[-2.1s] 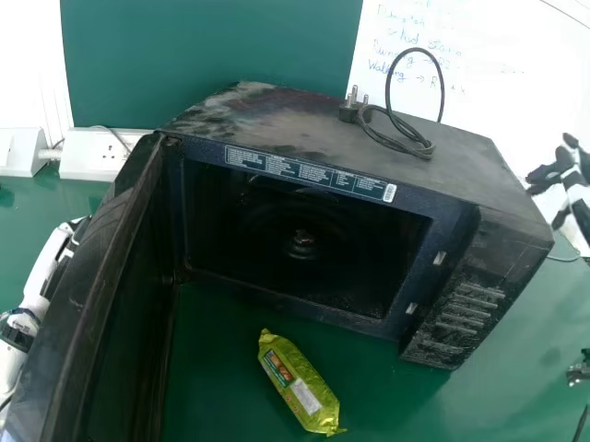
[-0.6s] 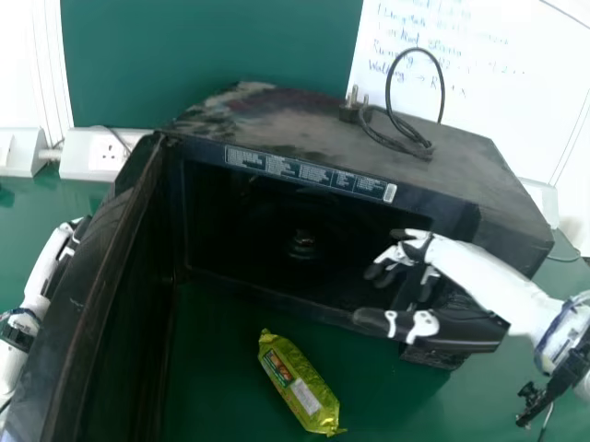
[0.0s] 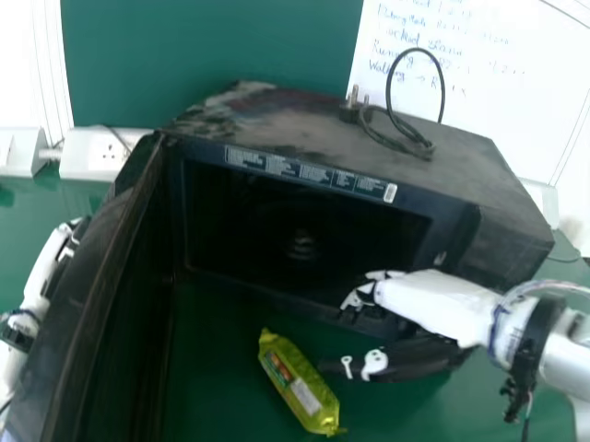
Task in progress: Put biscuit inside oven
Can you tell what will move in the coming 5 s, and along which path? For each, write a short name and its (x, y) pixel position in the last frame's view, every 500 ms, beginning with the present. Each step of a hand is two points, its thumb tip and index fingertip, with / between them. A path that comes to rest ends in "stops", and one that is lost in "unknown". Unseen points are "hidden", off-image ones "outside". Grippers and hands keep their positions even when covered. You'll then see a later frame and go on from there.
right robot hand: (318, 367)/(338, 319) (306, 394)/(327, 343) (285, 400)/(308, 355) (279, 394)/(310, 363) (282, 381)/(316, 361) (288, 378)/(322, 358) (283, 393)/(318, 359) (275, 402)/(313, 358) (270, 400)/(310, 356) (273, 396)/(307, 355) (278, 392)/(305, 354)

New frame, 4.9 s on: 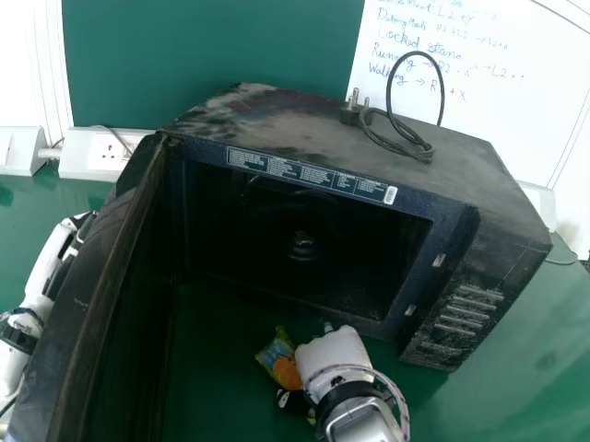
black microwave oven door: (103, 311) (103, 311) (103, 311) (103, 311) (103, 311) (103, 311) (103, 311) (105, 312) (107, 313) (110, 314) (118, 316)
right robot hand: (277, 392)/(305, 355) (280, 390)/(303, 354) (281, 394)/(305, 355) (281, 347)/(303, 325) (284, 323)/(306, 310) (283, 340)/(310, 316) (279, 375)/(314, 330) (276, 392)/(314, 341) (275, 399)/(311, 351) (272, 402)/(307, 358) (268, 402)/(301, 359)

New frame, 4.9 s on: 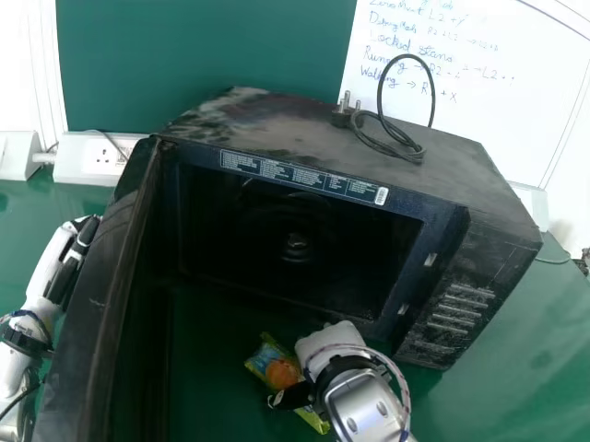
yellow biscuit packet: (296, 386) (294, 386) (291, 385) (288, 384) (290, 382) (289, 365) (284, 337) (279, 309) (285, 277) (287, 249) (290, 231)
black microwave oven door: (114, 315) (128, 318) stops
right robot hand: (268, 401)/(302, 359) (268, 401)/(296, 359) (271, 395)/(286, 357) (267, 393)/(285, 354) (267, 377)/(292, 349) (265, 353)/(294, 330) (262, 324)/(294, 302) (260, 294)/(293, 274) (271, 263)/(301, 244) (273, 235)/(302, 217) (279, 219)/(308, 203)

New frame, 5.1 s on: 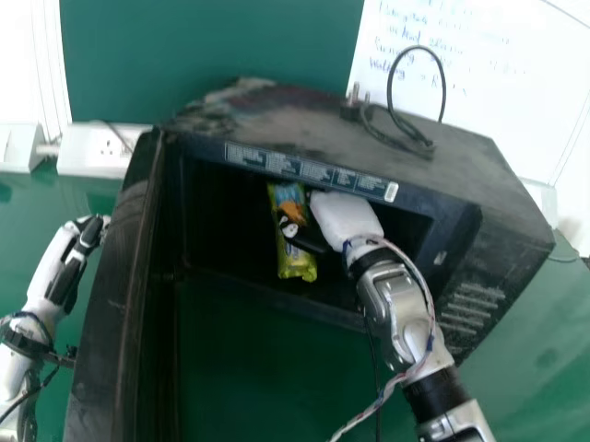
yellow biscuit packet: (291, 227) (295, 222) (301, 219) (293, 223) (275, 231) (275, 235) (275, 235) (275, 235) hidden hidden hidden
black microwave oven door: (129, 318) (129, 318) (129, 318) (129, 318) (129, 318) (129, 318) (129, 318) (129, 318) (177, 311) (238, 302) (288, 292)
left robot hand: (98, 218)/(119, 214) (98, 218)/(119, 214) (98, 218)/(119, 214) (98, 218)/(119, 214) (98, 218)/(119, 214) (98, 218)/(119, 214) (98, 218)/(119, 214) (97, 219)/(120, 213) (113, 236)/(136, 215) (134, 256)/(156, 217) (153, 275)/(172, 222)
right robot hand: (280, 216)/(309, 201) (285, 215)/(312, 198) (291, 211)/(318, 197) (289, 218)/(318, 200) (281, 232)/(315, 205) (280, 278)/(303, 233) (286, 326)/(303, 263) (349, 313)/(357, 245) (410, 272)/(419, 220) (468, 227)/(479, 196) (515, 192)/(528, 177)

